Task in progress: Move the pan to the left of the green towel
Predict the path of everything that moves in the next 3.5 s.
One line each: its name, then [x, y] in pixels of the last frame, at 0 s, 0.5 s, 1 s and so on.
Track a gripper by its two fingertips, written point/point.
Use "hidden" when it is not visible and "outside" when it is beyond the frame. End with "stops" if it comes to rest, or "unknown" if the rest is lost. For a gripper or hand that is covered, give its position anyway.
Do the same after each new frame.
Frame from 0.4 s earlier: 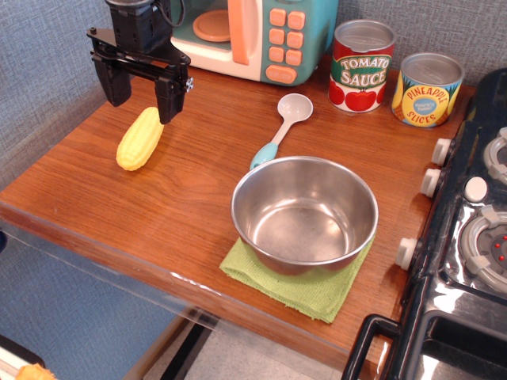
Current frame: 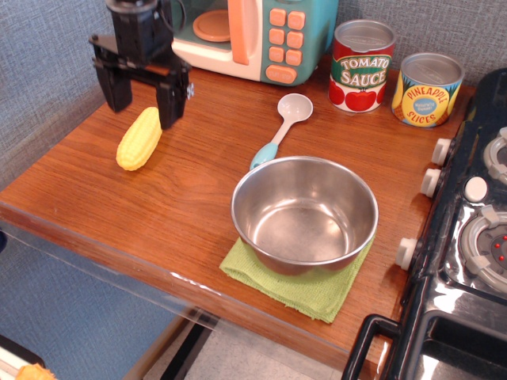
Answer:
silver metal pan: [305, 216] [308, 219] [312, 221] [315, 224] [266, 208] [204, 189] [166, 180] [164, 186]
black robot gripper: [120, 108]/[169, 127] [159, 140]/[196, 155] [198, 171]/[224, 184] [236, 202]/[251, 212] [197, 191]/[211, 201] [139, 170]/[153, 180] [99, 153]/[122, 167] [86, 144]/[129, 164]

